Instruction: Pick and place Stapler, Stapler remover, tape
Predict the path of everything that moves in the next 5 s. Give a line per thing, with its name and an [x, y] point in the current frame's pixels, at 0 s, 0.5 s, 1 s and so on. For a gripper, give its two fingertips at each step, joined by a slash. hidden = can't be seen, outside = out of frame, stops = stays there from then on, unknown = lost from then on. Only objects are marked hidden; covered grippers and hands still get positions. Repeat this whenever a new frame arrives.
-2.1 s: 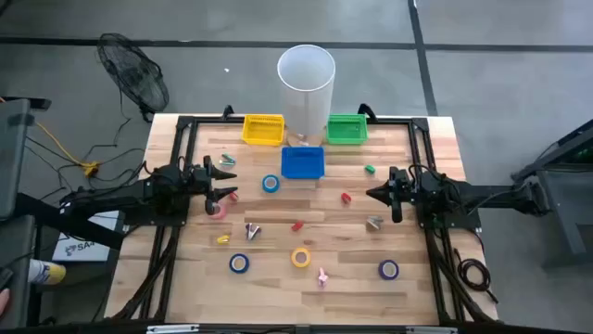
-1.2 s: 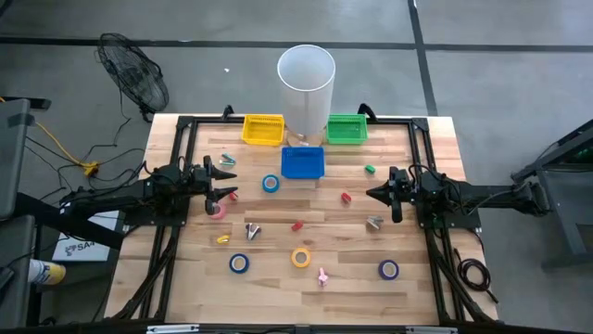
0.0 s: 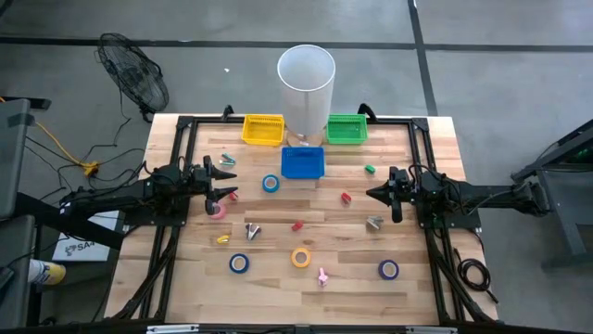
robot's left gripper: [237, 178]/[238, 189] [238, 177]/[239, 188] [235, 164]/[240, 173] [236, 160]/[240, 168] [228, 158]/[228, 168] [231, 158]/[228, 168] [228, 153]/[225, 167] [226, 153]/[223, 166] [228, 156]/[226, 164] [232, 161]/[232, 164] [250, 142]/[250, 147]

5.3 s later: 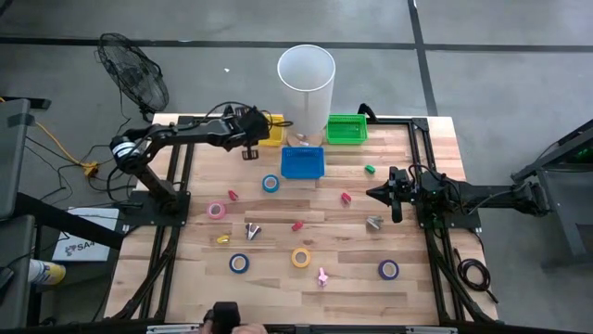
robot's left gripper: [254, 128]/[254, 132] [253, 127]/[254, 132] [252, 124]/[254, 134] [250, 121]/[252, 133] [238, 138]/[240, 150] [228, 166]/[236, 176] [222, 192]/[232, 199] [229, 221]/[239, 228] [239, 237]/[249, 243] [241, 237]/[251, 242] [245, 235]/[255, 241]

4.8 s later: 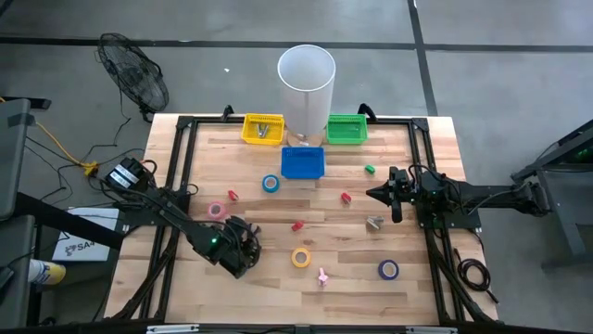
robot's left gripper: [244, 236]/[254, 241] [247, 232]/[257, 238] [248, 227]/[259, 232] [249, 226]/[255, 229] [247, 213]/[251, 215] [241, 159]/[246, 161] [251, 131]/[255, 134] [251, 122]/[255, 125] [253, 120]/[257, 122] [251, 122]/[259, 126] [249, 122]/[259, 128]

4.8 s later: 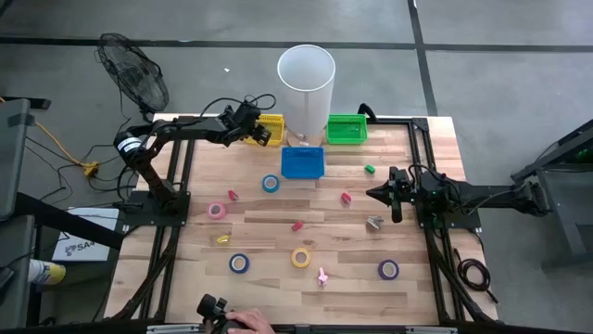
robot's left gripper: [250, 122]/[259, 128] [250, 122]/[260, 129] [250, 127]/[258, 136] [248, 143]/[255, 154] [237, 158]/[244, 169] [217, 180]/[225, 190] [208, 195]/[215, 207] [206, 199]/[213, 209] [209, 201]/[215, 209] [217, 203]/[217, 203] [257, 180]/[257, 181]

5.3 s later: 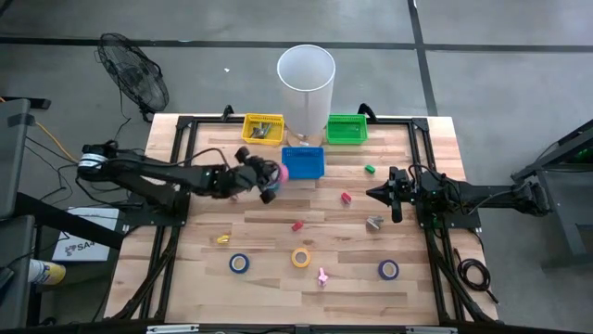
pink tape roll: [280, 173] [292, 159] [296, 156] [296, 163] [296, 166] [296, 166] [296, 166] [296, 166] [296, 166] [296, 166] hidden
light blue tape roll: [271, 184] [271, 184] [271, 184] [271, 184] [271, 184] [271, 184] [271, 184] hidden hidden hidden [304, 159]
robot's left gripper: [276, 165]/[276, 166] [286, 149]/[287, 150] [291, 148]/[292, 149] [287, 150]/[290, 154] [282, 150]/[288, 157] [268, 178]/[269, 187] [266, 183]/[266, 191] [269, 186]/[269, 193] [268, 188]/[268, 189] [268, 179]/[268, 180] [303, 168]/[303, 169]

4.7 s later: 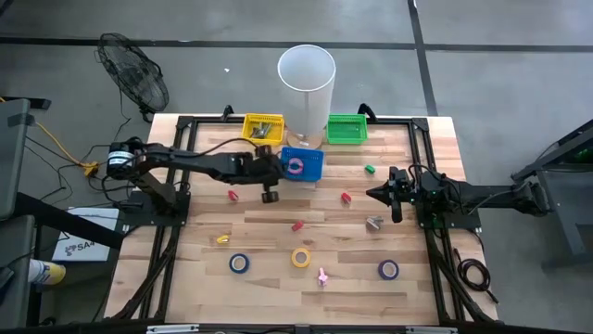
robot's left gripper: [281, 172]/[281, 173] [306, 165]/[306, 166] [314, 165]/[314, 166] [314, 165]/[315, 166] [314, 167]/[314, 168] [314, 166]/[316, 173] [308, 160]/[311, 168] [285, 153]/[289, 161] [266, 176]/[268, 184] [241, 206]/[243, 216] [235, 234]/[236, 244]

